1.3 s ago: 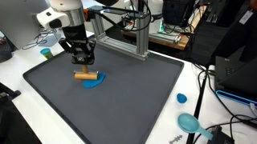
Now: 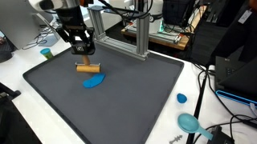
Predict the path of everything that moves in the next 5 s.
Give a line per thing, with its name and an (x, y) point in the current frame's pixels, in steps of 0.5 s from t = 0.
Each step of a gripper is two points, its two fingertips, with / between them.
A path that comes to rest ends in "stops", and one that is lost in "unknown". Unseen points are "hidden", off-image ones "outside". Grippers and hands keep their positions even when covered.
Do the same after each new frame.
wooden roller with black mount: (86, 62) (85, 70) (87, 70) (89, 63) (82, 60) (86, 47) (96, 38) (105, 30) (109, 22) (115, 21) (120, 19)
gripper: (78, 50)/(87, 50) (77, 59)/(87, 60) (78, 60)/(87, 60) (82, 55)/(89, 55) (69, 49)/(79, 49) (80, 28)/(90, 31) (92, 20)/(100, 24) (99, 13)/(107, 14) (103, 0)/(111, 2) (108, 4)/(116, 5) (113, 3)/(121, 4)

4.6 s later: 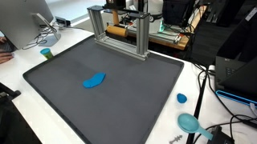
wooden roller with black mount: (116, 20) (121, 19) (123, 19) (125, 18) (128, 18) (129, 18) (129, 17) (129, 19) (129, 21) stops
gripper: (110, 4)/(117, 5) (114, 3)/(121, 4) (116, 4)/(123, 5) (120, 4)/(127, 5) (122, 5)/(129, 6) (123, 4)/(130, 5) (119, 1)/(132, 2) (119, 5)/(131, 6) (121, 6)/(134, 4) (119, 3)/(132, 2) outside

